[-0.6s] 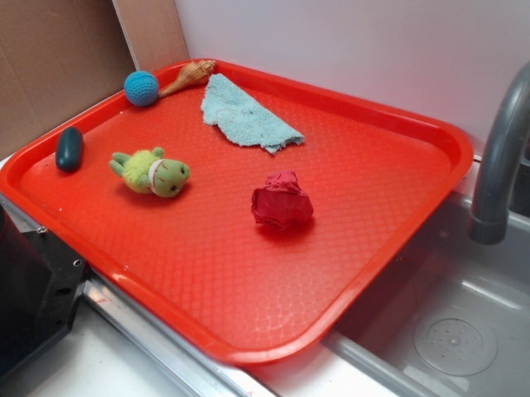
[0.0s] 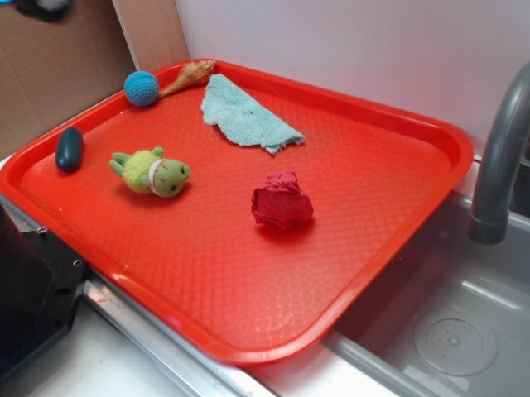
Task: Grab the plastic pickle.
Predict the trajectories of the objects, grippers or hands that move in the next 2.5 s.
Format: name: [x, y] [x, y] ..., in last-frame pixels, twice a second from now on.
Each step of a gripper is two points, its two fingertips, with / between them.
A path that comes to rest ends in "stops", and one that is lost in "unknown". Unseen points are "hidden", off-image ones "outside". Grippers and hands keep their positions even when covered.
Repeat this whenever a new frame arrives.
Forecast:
dark green plastic pickle: [70, 149] [70, 149] [70, 149] [79, 146] [85, 113] [89, 73]
robot gripper: outside [10, 116]/[68, 108] [29, 150]/[88, 138] [54, 154]/[112, 148] [64, 116]/[115, 117] [72, 69]/[115, 79]

